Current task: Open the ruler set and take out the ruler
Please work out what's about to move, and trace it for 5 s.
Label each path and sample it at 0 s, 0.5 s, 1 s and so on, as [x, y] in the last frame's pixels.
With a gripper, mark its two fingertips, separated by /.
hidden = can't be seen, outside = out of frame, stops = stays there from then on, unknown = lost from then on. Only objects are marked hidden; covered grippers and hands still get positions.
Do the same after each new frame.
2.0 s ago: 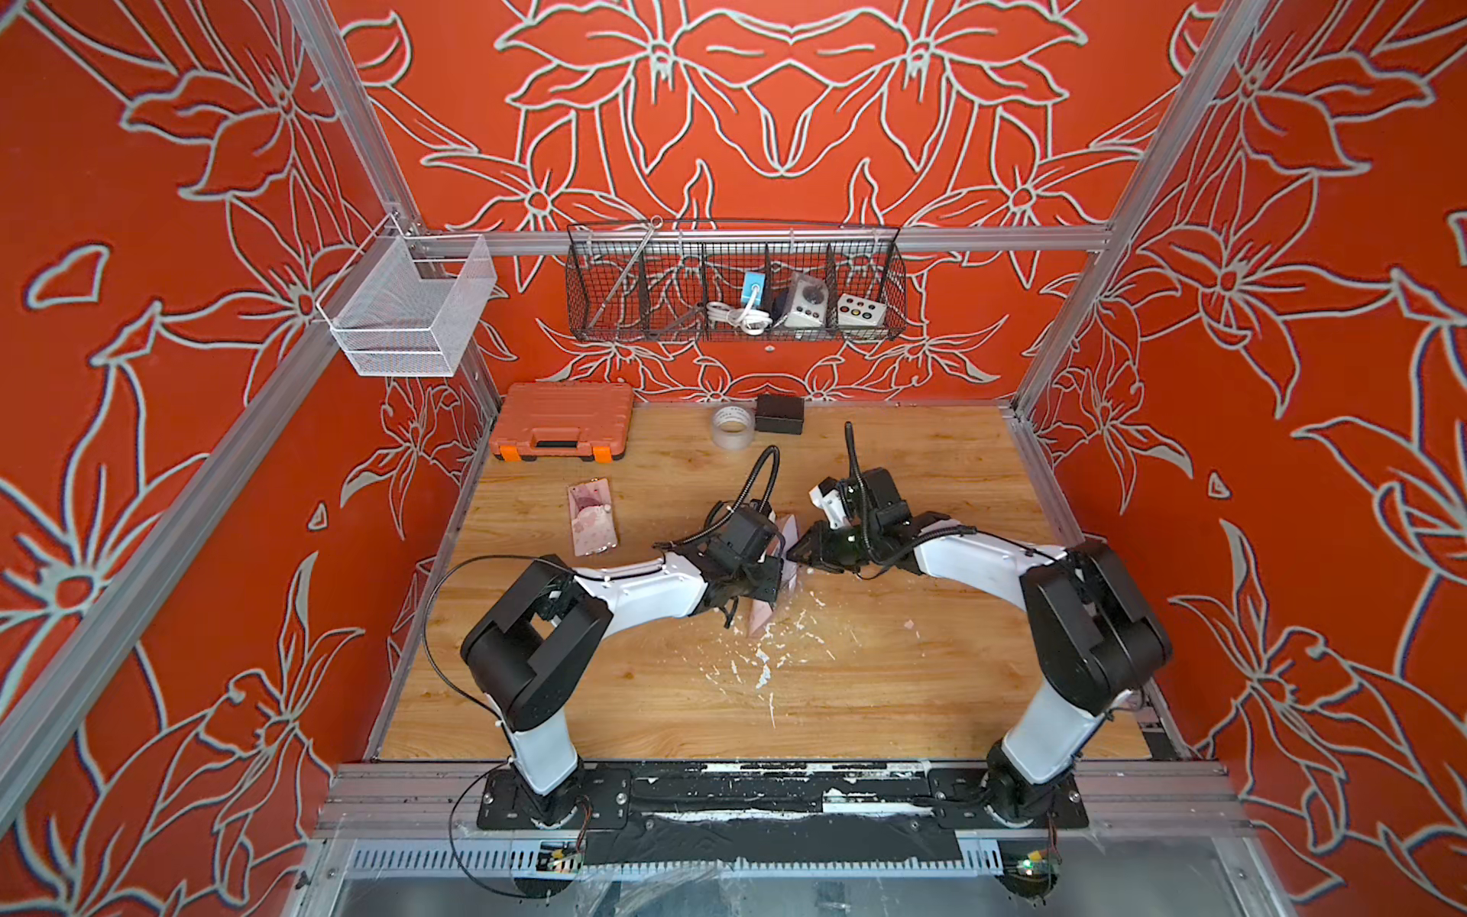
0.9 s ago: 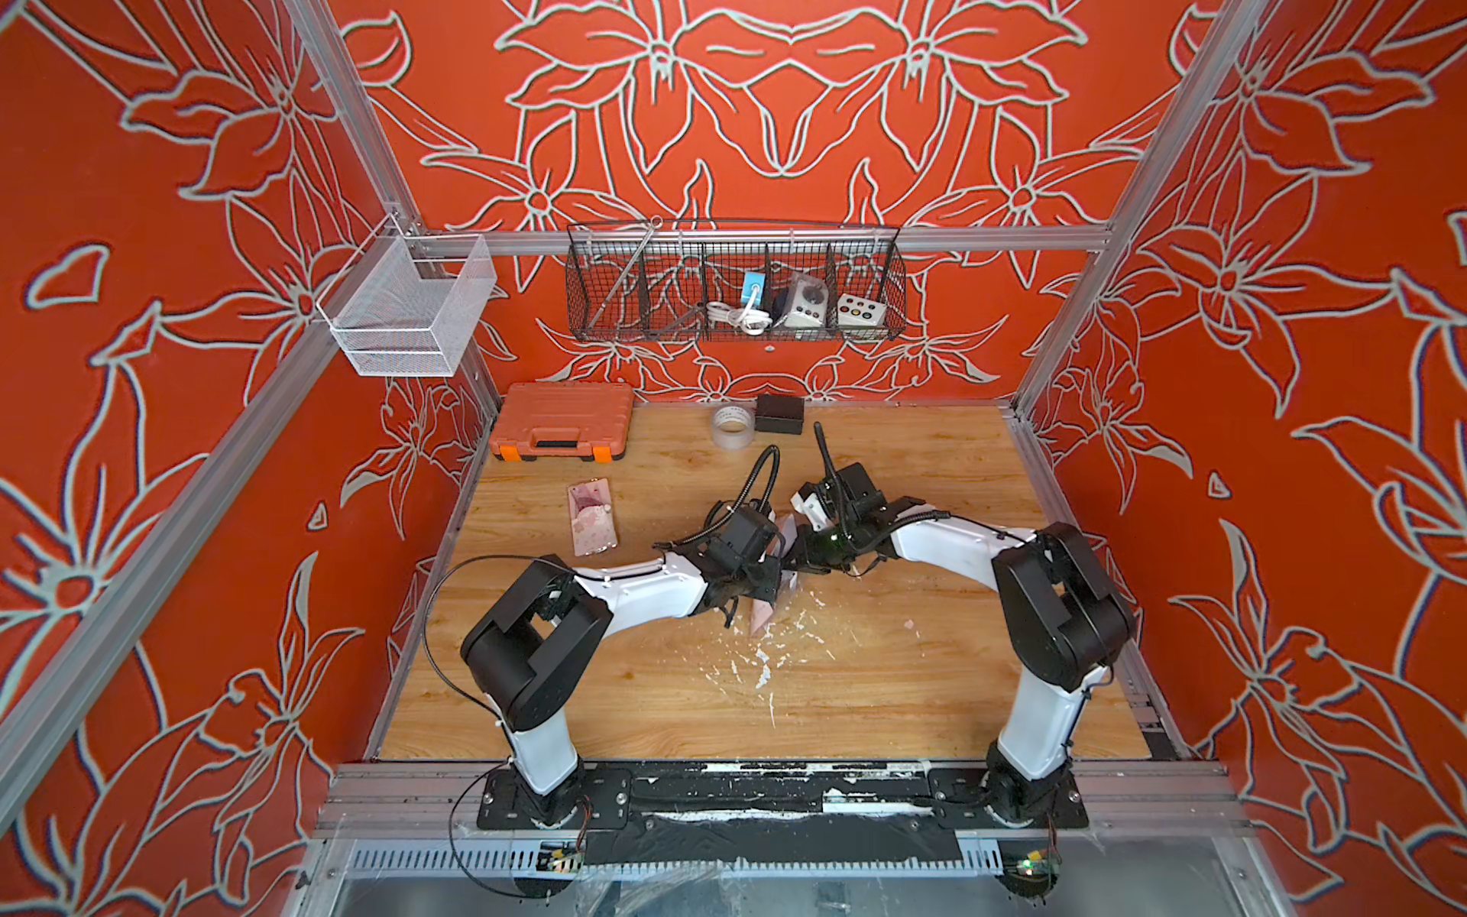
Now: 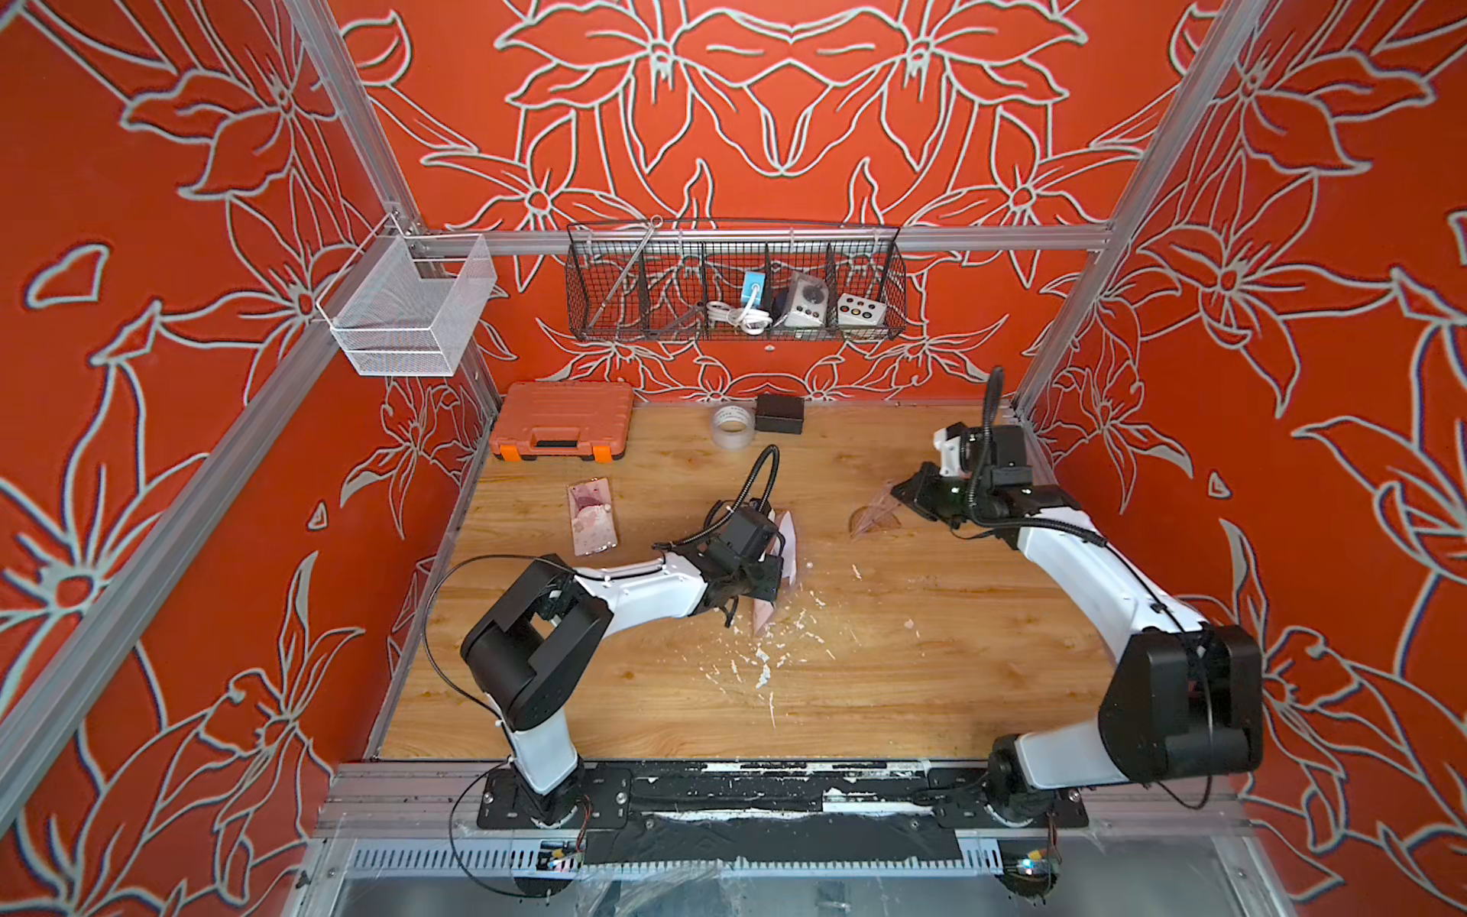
clear pink ruler: [883, 504] [926, 506] [927, 505] [921, 509] hidden [921, 509] [921, 509] hidden hidden hidden hidden
translucent pink set square: hidden hidden hidden hidden hidden hidden hidden hidden [787, 542] [834, 518] [902, 537]
robot's right gripper: [893, 492]/[893, 492] [970, 492]/[971, 492] [959, 505]/[959, 505] [968, 494]/[971, 508] [841, 501]/[847, 506] [785, 563]/[791, 564] [780, 574]/[788, 576] [779, 569]/[780, 570] [793, 555]/[794, 556] [864, 510]/[865, 510] [940, 545]/[940, 546]

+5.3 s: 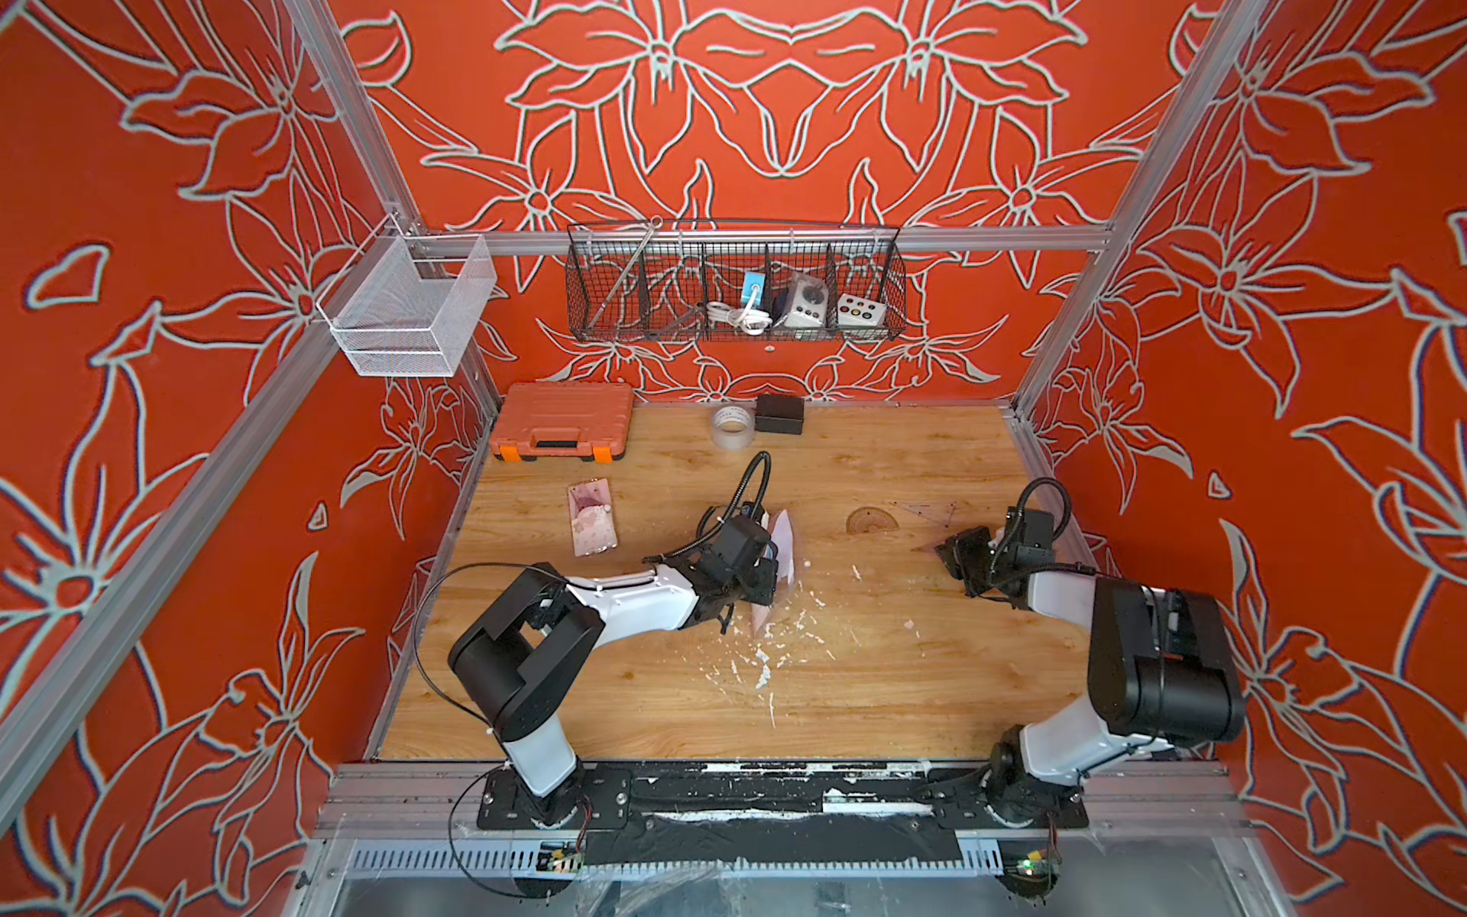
pink ruler set pouch: [775, 571] [775, 571] [775, 571] [775, 571] [775, 572] [775, 573] [774, 572] [774, 569] [786, 555] [799, 540] [804, 534]
grey-green straight ruler: hidden hidden hidden hidden hidden hidden [782, 552] [817, 514] [862, 534] [879, 575] [875, 574]
robot's left gripper: [764, 571]/[765, 571] [765, 571]/[766, 571] [765, 571]/[766, 571] [766, 571]/[767, 571] [771, 571]/[772, 572] [771, 571]/[772, 571] [765, 570]/[766, 570] [764, 569]/[765, 570] [776, 550]/[777, 551] [797, 527]/[798, 527] [801, 527]/[813, 529]
robot's right gripper: [939, 549]/[939, 550] [953, 528]/[960, 551] [841, 505]/[852, 511] [783, 545]/[789, 546] [772, 557]/[777, 558] [770, 561]/[770, 561] [775, 538]/[775, 538] [800, 512]/[800, 512] [901, 519]/[902, 520] [885, 562]/[885, 562] [887, 563]/[887, 564]

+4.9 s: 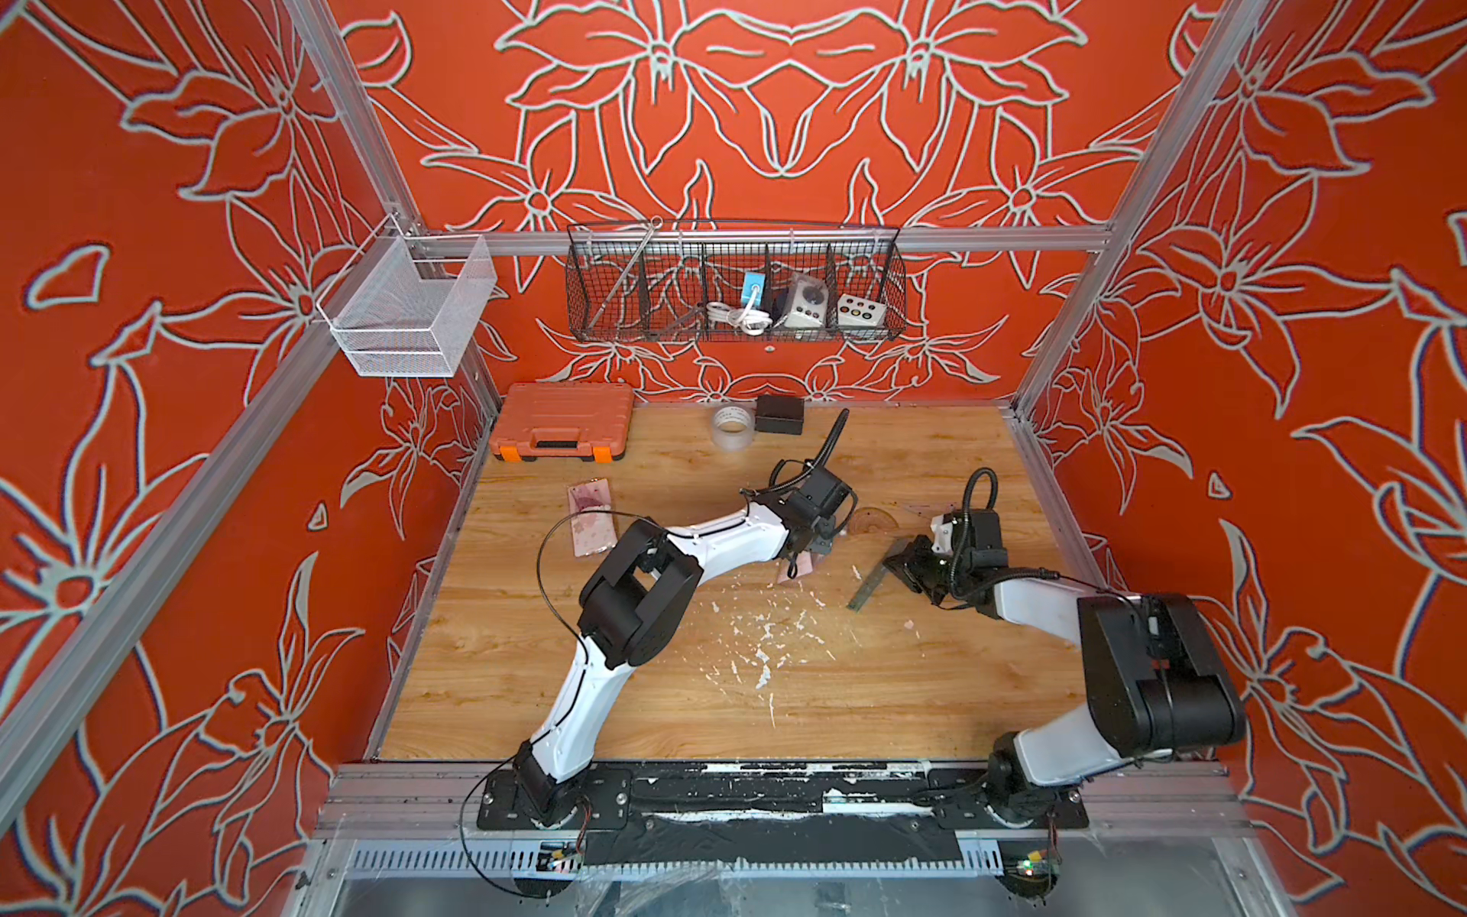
pink and white ruler set pouch: [591, 516] [591, 516] [591, 516] [591, 516] [591, 516] [591, 516] [591, 516] [615, 512] [648, 504] stops
robot's left gripper: [804, 526]/[813, 528] [804, 523]/[822, 525] [762, 505]/[783, 504] [742, 559]/[761, 560] [770, 577]/[786, 579] [678, 499]/[709, 494] [554, 530]/[590, 503] [598, 519]/[630, 498] [632, 546]/[663, 528] [643, 454]/[669, 445] [646, 475]/[669, 469]
robot's right gripper: [886, 563]/[886, 563] [885, 557]/[886, 558] [884, 554]/[884, 554] [894, 529]/[909, 546] [938, 487]/[959, 505] [831, 490]/[851, 497] [709, 519]/[725, 521] [715, 534]/[732, 537] [717, 537]/[735, 539] [722, 531]/[739, 532] [750, 543]/[768, 543]

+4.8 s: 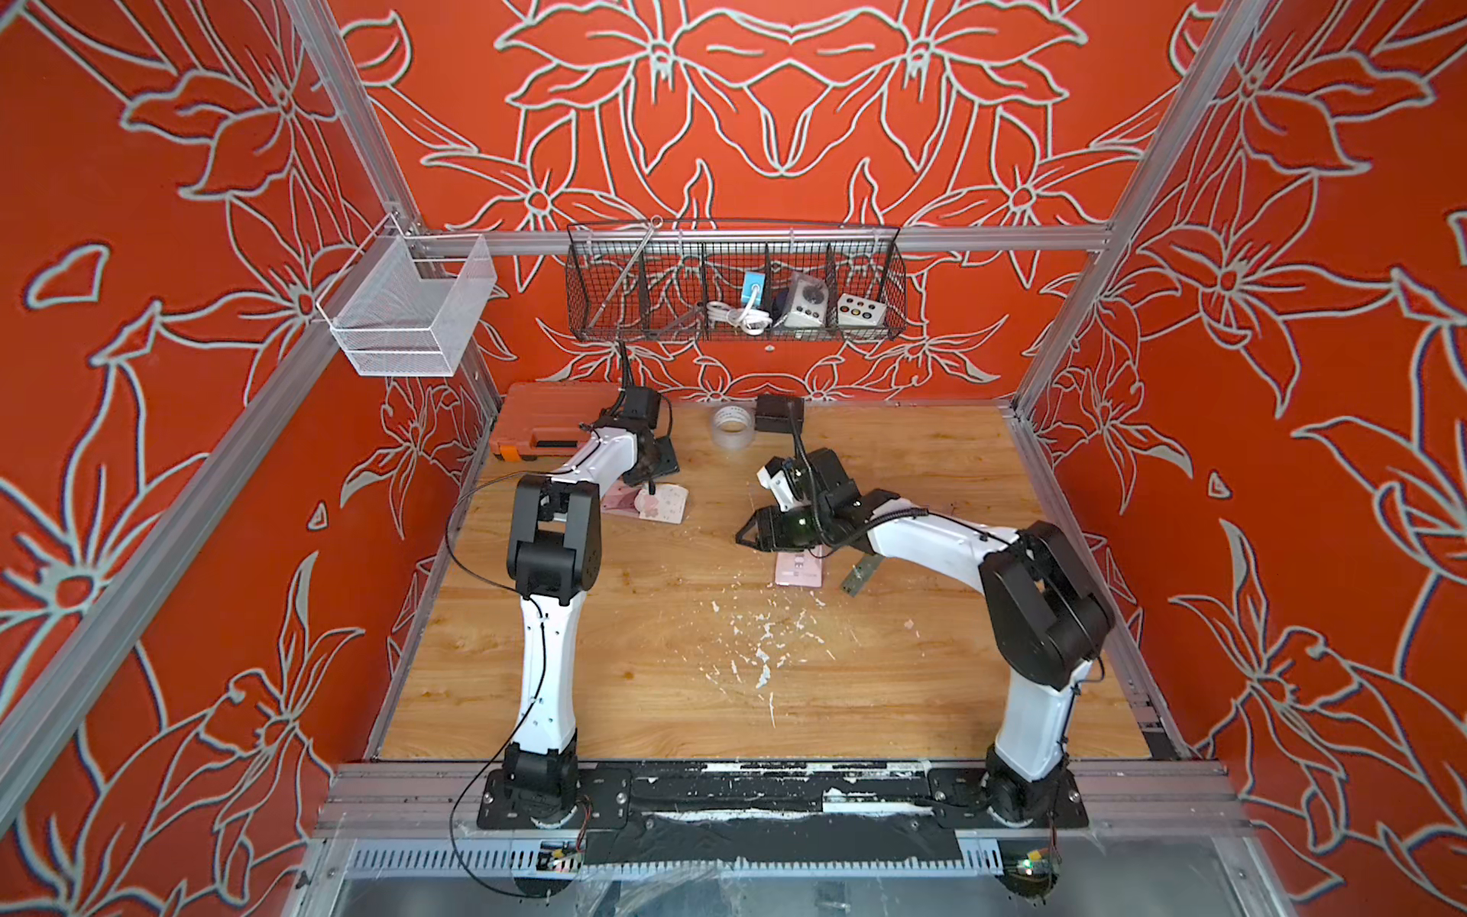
pink and white ruler set pouch: [644, 500] [647, 529] [660, 596] [665, 604] [688, 589] [711, 573] [701, 550] stops
robot's left gripper: [645, 472]/[670, 464] [649, 510]/[674, 504] [640, 581]/[672, 571] [634, 633]/[661, 619] [648, 608]/[671, 595] [633, 599]/[674, 575] [680, 556]/[695, 550] [693, 547]/[694, 546] [688, 550]/[689, 550] stops
robot's right gripper: [737, 539]/[755, 539] [762, 540]/[780, 541] [739, 550]/[756, 548] [680, 610]/[698, 591] [687, 591]/[688, 589] [724, 565]/[726, 563] [719, 542]/[721, 541] [725, 538]/[727, 537] [749, 526]/[749, 526] [740, 537]/[758, 535] [711, 550]/[732, 540]

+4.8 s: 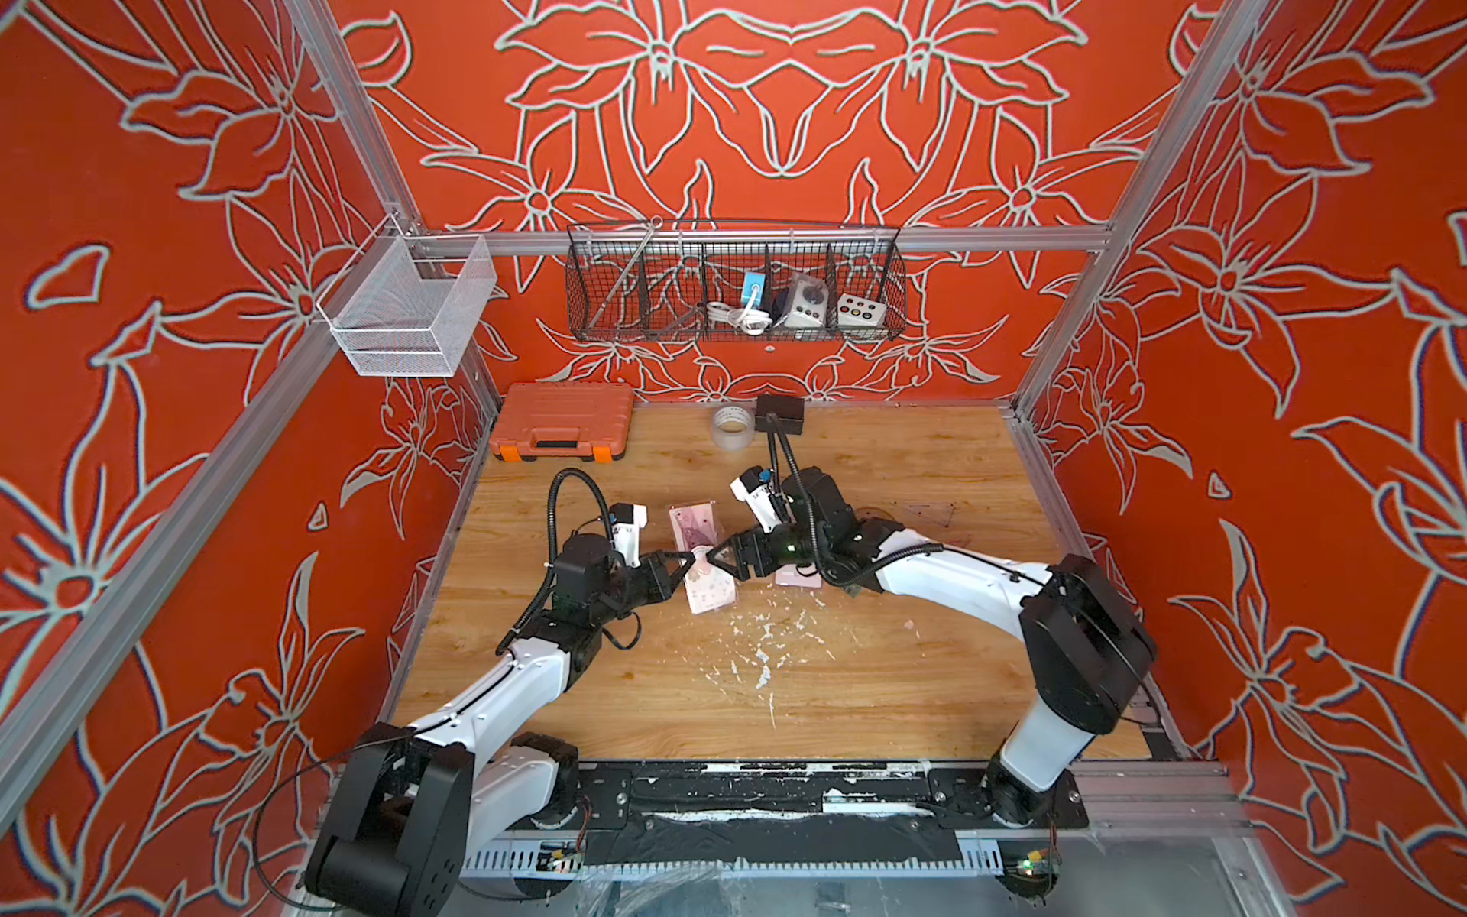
pink and white ruler set pouch: [701, 557] [701, 561] [708, 559] [712, 557] [713, 556] [721, 562] [739, 570] [743, 576] stops
robot's left gripper: [692, 558]/[692, 558] [692, 561]/[693, 561] [696, 561]/[697, 561] [703, 559]/[703, 559] [700, 554]/[700, 554] [701, 560]/[701, 560] [681, 570]/[696, 566] [705, 572]/[733, 568] [727, 591]/[737, 589] [727, 594]/[733, 593] [746, 596]/[747, 596]
robot's right gripper: [710, 555]/[738, 542] [720, 551]/[721, 550] [734, 548]/[735, 548] [741, 548]/[741, 548] [745, 539]/[745, 539] [753, 550]/[754, 550] [757, 566]/[757, 566] stops

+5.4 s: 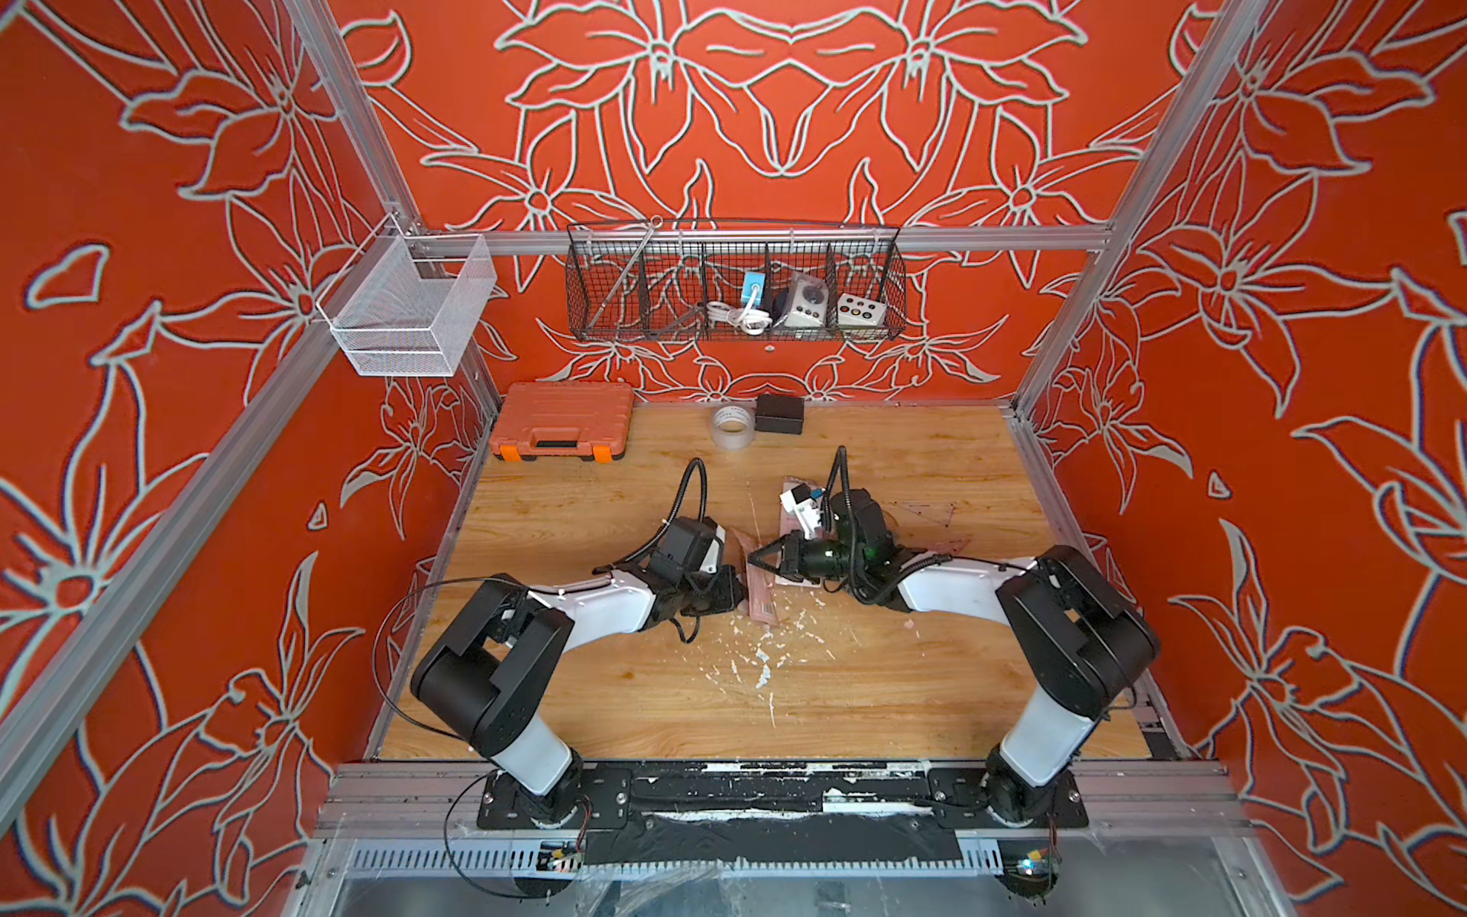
pink and white ruler set pouch: [749, 575] [733, 578] [692, 569] [698, 572] stops
robot's left gripper: [740, 595]/[746, 594] [729, 588]/[730, 587] [689, 568]/[690, 568] [691, 575]/[701, 577] stops
robot's right gripper: [749, 560]/[750, 560] [749, 557]/[750, 557] [728, 560]/[729, 560] [738, 575]/[738, 575] [735, 575]/[736, 575] [733, 580]/[742, 581] [725, 569]/[730, 570] [715, 569]/[718, 570] [720, 549]/[723, 549] [712, 585]/[716, 586] [703, 575]/[710, 577]

